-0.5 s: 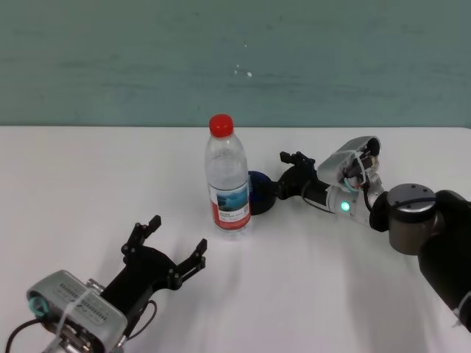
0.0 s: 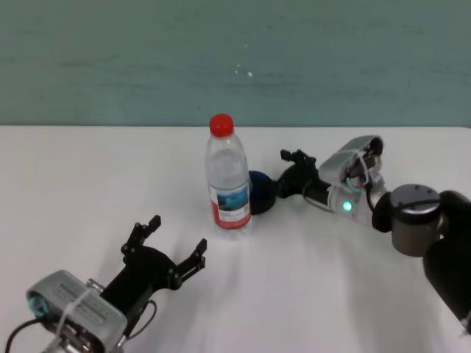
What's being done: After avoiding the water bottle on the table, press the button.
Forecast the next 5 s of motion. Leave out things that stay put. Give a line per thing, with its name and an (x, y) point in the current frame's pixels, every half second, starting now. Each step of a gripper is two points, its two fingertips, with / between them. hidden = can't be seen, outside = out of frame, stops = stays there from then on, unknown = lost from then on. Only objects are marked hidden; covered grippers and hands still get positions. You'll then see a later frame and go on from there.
right gripper: (255, 182)/(284, 154) (262, 168)/(293, 142) (270, 154)/(302, 130) (292, 154)/(326, 128) (313, 162)/(351, 135) (313, 175)/(353, 146) (300, 188)/(341, 158) (284, 201)/(324, 170) (277, 214)/(314, 185) (279, 217)/(316, 193) (282, 216)/(319, 194)

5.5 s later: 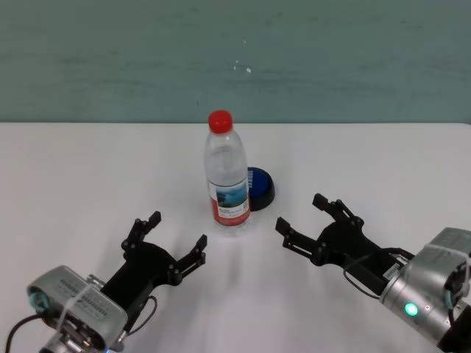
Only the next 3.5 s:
right gripper: (280, 223)/(317, 199) (273, 232)/(311, 204) (272, 232)/(310, 202) (272, 232)/(311, 203) (278, 228)/(316, 201) (286, 229)/(325, 201) stops

